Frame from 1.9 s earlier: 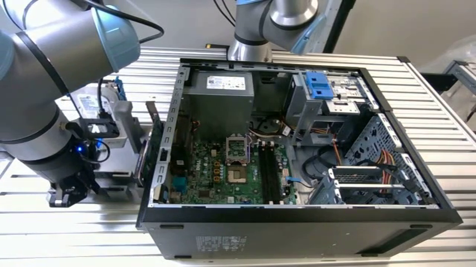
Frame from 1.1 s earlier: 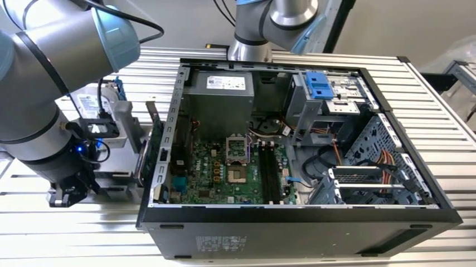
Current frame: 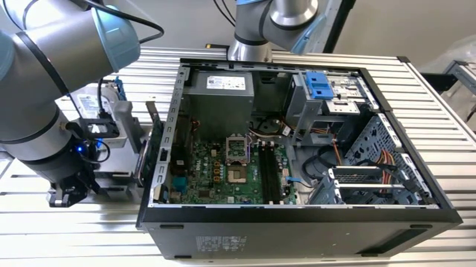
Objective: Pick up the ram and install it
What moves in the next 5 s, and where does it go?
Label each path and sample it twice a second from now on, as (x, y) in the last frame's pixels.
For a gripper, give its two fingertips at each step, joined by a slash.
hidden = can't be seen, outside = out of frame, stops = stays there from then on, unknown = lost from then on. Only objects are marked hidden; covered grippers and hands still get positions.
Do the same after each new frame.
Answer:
gripper: (92, 191)/(92, 191) (92, 190)/(92, 190) (91, 189)/(91, 189) (90, 188)/(90, 188) (89, 187)/(89, 187) (88, 186)/(88, 186) (88, 185)/(88, 185) stops

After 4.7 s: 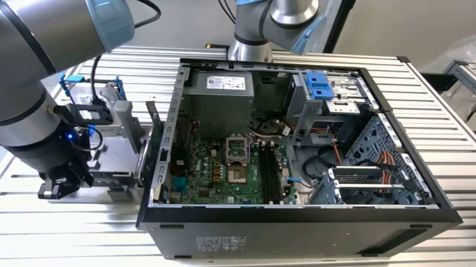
RAM stick: (84, 183) (84, 183) (83, 182) (82, 181) (81, 181) (81, 180) (80, 178) (79, 178) stops
gripper: (86, 183)/(86, 183) (85, 182)/(85, 182) (85, 181)/(85, 181) (84, 180)/(84, 180) (83, 179)/(83, 179) (82, 178)/(82, 178) (81, 177)/(81, 177) (80, 176)/(80, 176) stops

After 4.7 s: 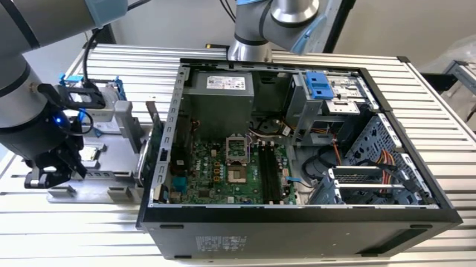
RAM stick: (78, 176) (77, 175) (77, 174) (76, 173) (76, 172) (75, 172) (74, 171) (73, 170) (73, 169) stops
gripper: (79, 174)/(79, 174) (78, 173)/(78, 173) (77, 172)/(77, 172) (77, 171)/(77, 171) (76, 170)/(76, 170) (75, 169)/(75, 169) (74, 169)/(74, 169) (74, 168)/(74, 168) stops

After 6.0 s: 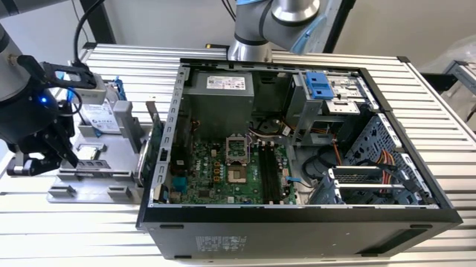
RAM stick: (69, 164) (68, 163) (67, 161) (66, 160) (65, 158) (64, 157) (62, 155) (61, 154) (60, 152) stops
gripper: (70, 163)/(70, 163) (69, 162)/(69, 162) (68, 160)/(68, 160) (67, 159)/(67, 159) (66, 157)/(66, 157) (64, 156)/(64, 156) (63, 154)/(63, 154) (62, 153)/(62, 153) (61, 151)/(61, 151) stops

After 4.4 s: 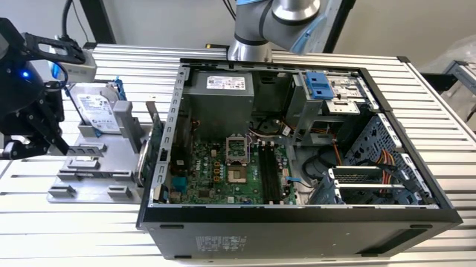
RAM stick: (59, 151) (58, 150) (57, 148) (56, 147) (54, 145) (53, 144) (52, 142) (50, 140) (49, 139) (48, 137) (47, 135)
gripper: (60, 150)/(60, 150) (59, 149)/(59, 149) (58, 147)/(58, 147) (57, 146)/(57, 146) (56, 144)/(56, 144) (54, 143)/(54, 143) (53, 141)/(53, 141) (52, 139)/(52, 139) (51, 138)/(51, 138) (49, 136)/(49, 136) (47, 133)/(47, 133)

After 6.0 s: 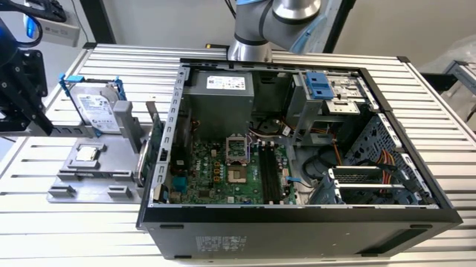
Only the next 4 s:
RAM stick: (45, 131) (43, 129) (41, 127) (39, 125) (37, 123) (37, 121) (38, 121) stops
gripper: (44, 129)/(44, 129) (43, 128)/(43, 128) (41, 126)/(41, 126) (40, 123)/(40, 123) (38, 121)/(38, 121) (37, 121)/(37, 121) (37, 120)/(37, 120) (38, 120)/(38, 120) (41, 119)/(41, 119)

